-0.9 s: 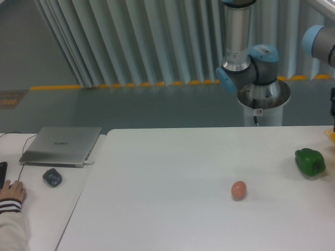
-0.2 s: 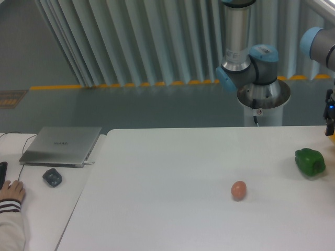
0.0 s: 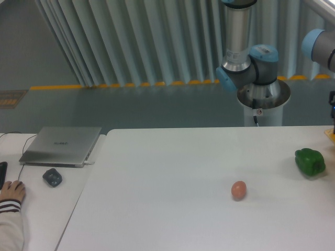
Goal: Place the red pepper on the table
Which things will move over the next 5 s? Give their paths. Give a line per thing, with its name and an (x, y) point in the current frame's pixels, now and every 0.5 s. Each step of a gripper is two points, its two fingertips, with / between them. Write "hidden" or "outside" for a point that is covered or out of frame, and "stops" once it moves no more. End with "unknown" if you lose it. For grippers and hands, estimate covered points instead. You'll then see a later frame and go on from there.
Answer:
gripper: outside/(332, 136) outside outside outside outside outside outside outside outside outside outside

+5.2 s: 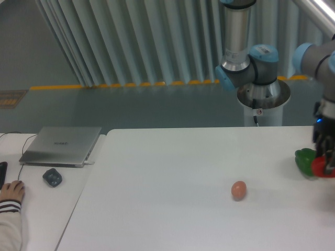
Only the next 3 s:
red bell pepper: (325, 167) (285, 191) (278, 195) stops
gripper: (327, 169)/(320, 159) (284, 195)/(277, 185) (278, 199)/(271, 188) (284, 201)/(270, 181) (298, 189)/(282, 170) outside/(318, 146) outside/(332, 140)

